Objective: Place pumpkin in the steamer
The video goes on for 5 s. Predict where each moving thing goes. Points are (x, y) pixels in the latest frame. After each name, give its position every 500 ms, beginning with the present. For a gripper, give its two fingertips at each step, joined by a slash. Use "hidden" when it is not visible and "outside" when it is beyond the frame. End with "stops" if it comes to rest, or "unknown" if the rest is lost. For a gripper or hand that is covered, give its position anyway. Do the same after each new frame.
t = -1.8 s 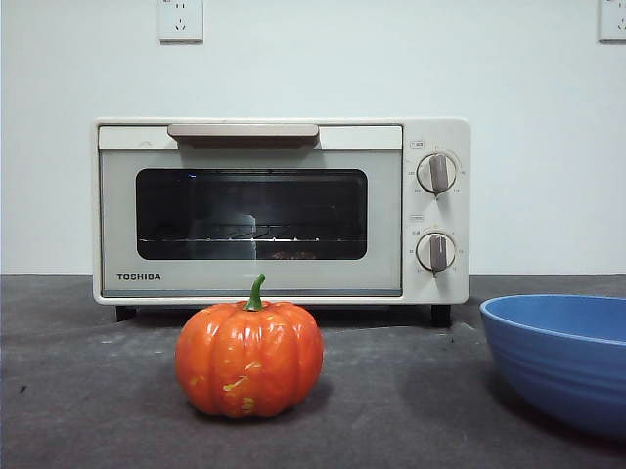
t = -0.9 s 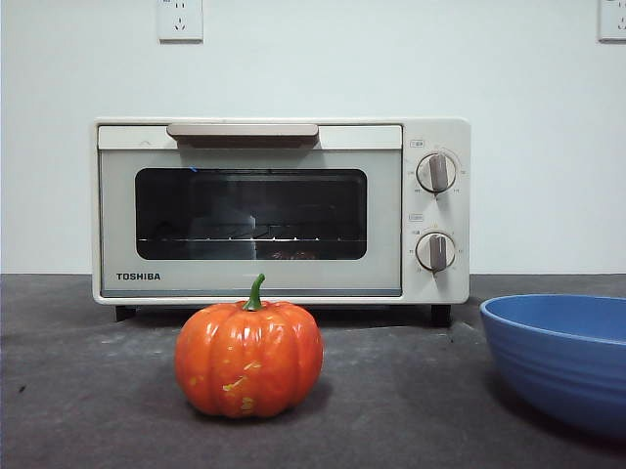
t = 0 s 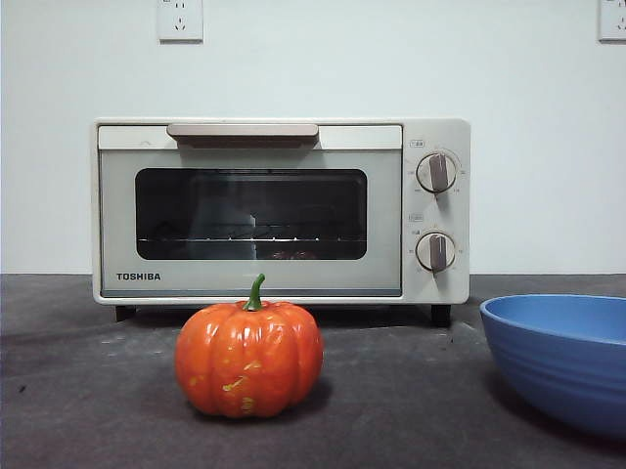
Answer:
orange toy pumpkin: (249, 356) (249, 356) (249, 356) (249, 356) (249, 356) (249, 356) (249, 356) (252, 355) (253, 355) (377, 195) (515, 182)
right gripper: outside outside outside outside (489, 0)/(537, 47) (334, 35)/(406, 105) (210, 233)/(307, 249) (184, 339)/(296, 314) (187, 372)/(302, 332) (317, 205)/(427, 182) (460, 188)/(563, 171)

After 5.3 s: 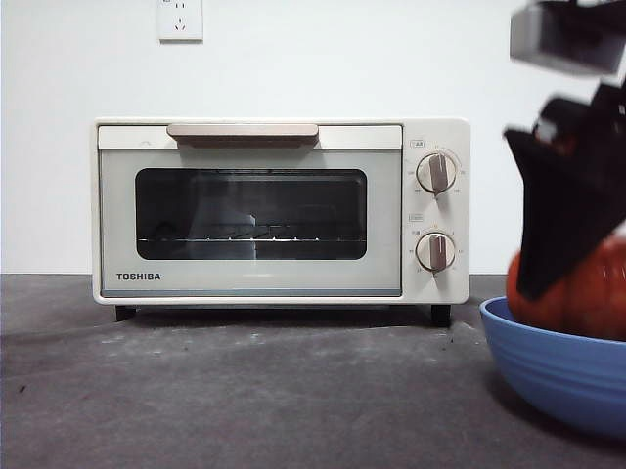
orange toy pumpkin: (582, 290) (604, 351) stops
toaster oven door with glass window: (250, 210) (250, 210) (250, 210) (250, 210) (250, 210) (250, 210) (242, 215) (232, 292) (229, 319) stops
left gripper: outside outside (39, 8)/(44, 2) (142, 54)/(147, 48) (220, 116)/(226, 111) (232, 126)/(238, 120) (236, 153)/(243, 147) (189, 203)/(197, 197) (140, 117)/(150, 109) (65, 50)/(78, 38) (27, 44)/(40, 31)
right gripper: (527, 298)/(624, 275) (537, 364)/(624, 339) (505, 199)/(607, 203) (531, 111)/(617, 133) (554, 89)/(624, 117) (555, 87)/(624, 115) (555, 87)/(624, 115) (555, 87)/(624, 115) (567, 92)/(624, 119) (586, 96)/(624, 124) (605, 175)/(624, 196)

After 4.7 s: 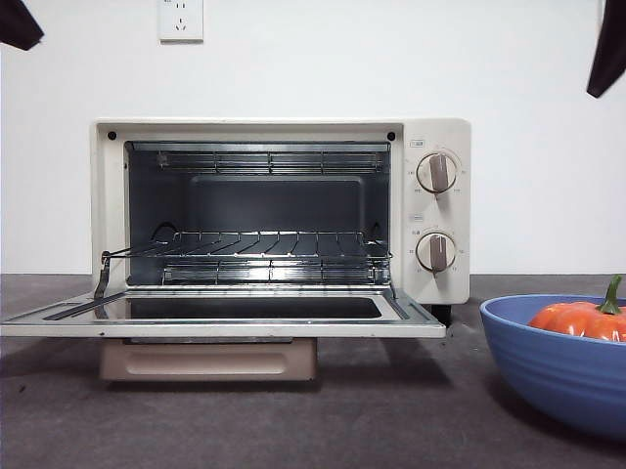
orange toy pumpkin: (604, 351) (606, 351) (602, 349) (563, 319) (464, 214) (313, 173) (279, 184) (300, 186) (298, 198) (294, 208) (295, 208)
blue ribbed bowl: (603, 363) (603, 363) (598, 362) (568, 336) (469, 227) (316, 181) (282, 192) (302, 192) (301, 205) (297, 215) (297, 215)
left gripper: (28, 49)/(42, 36) (26, 41)/(39, 28) (23, 35)/(37, 21) stops
right gripper: (594, 97)/(624, 125) (612, 225)/(624, 240) (624, 329)/(624, 334) (624, 313)/(624, 316) (563, 203)/(574, 206) (399, 163)/(408, 167) (353, 180)/(359, 183) (367, 182)/(373, 185) (363, 191)/(373, 196) (351, 192)/(376, 199) (352, 149)/(394, 159)

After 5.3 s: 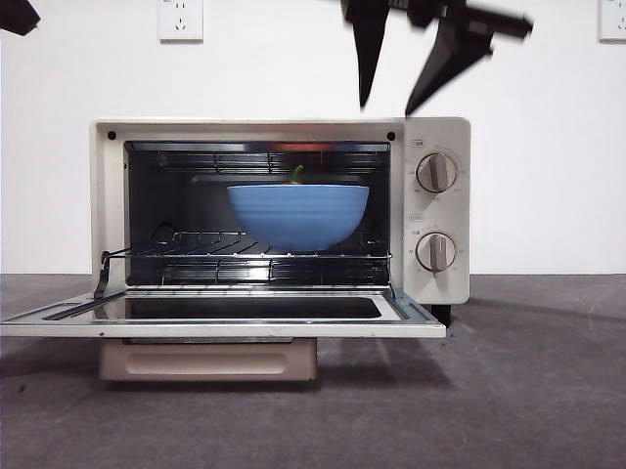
blue ribbed bowl: (297, 215) (297, 215) (297, 215) (297, 215) (297, 215) (297, 215) (297, 215) (297, 215) (299, 214) (304, 207) (304, 201)
toaster oven door with glass window: (229, 317) (229, 317) (229, 317) (229, 317) (229, 317) (229, 317) (229, 317) (229, 317) (231, 313) (238, 281) (243, 218)
left gripper: (24, 34)/(39, 20) (24, 34)/(39, 20) (24, 34)/(39, 20) (24, 38)/(38, 23) (33, 60)/(43, 48) (12, 195)/(21, 186) (26, 288)/(35, 278) (36, 331)/(43, 322) (42, 346)/(51, 336) (64, 314)/(72, 303) (103, 242)/(110, 233)
right gripper: (363, 107)/(407, 116) outside (528, 0)/(567, 19) (543, 0)/(582, 20) stops

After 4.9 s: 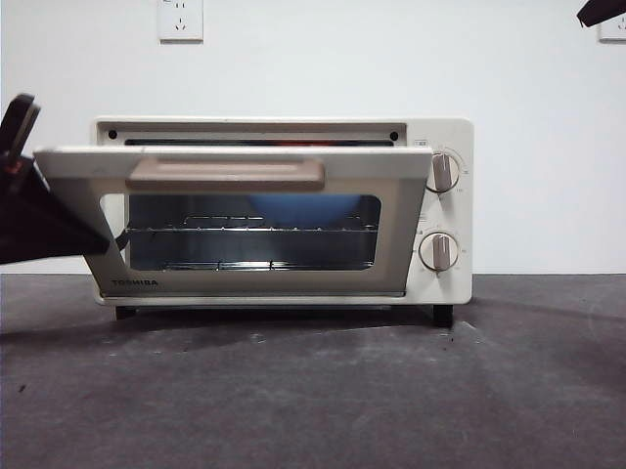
toaster oven door with glass window: (242, 220) (248, 214) (252, 210) stops
left gripper: (103, 253)/(110, 244) (105, 214)/(111, 205) (101, 165)/(106, 156) (34, 53)/(45, 40) (15, 35)/(26, 20) (16, 34)/(27, 20) outside outside outside outside outside
right gripper: (543, 0)/(580, 20) (543, 0)/(580, 20) (543, 0)/(580, 20) (543, 0)/(580, 20) (541, 0)/(578, 18) (529, 0)/(567, 8) stops

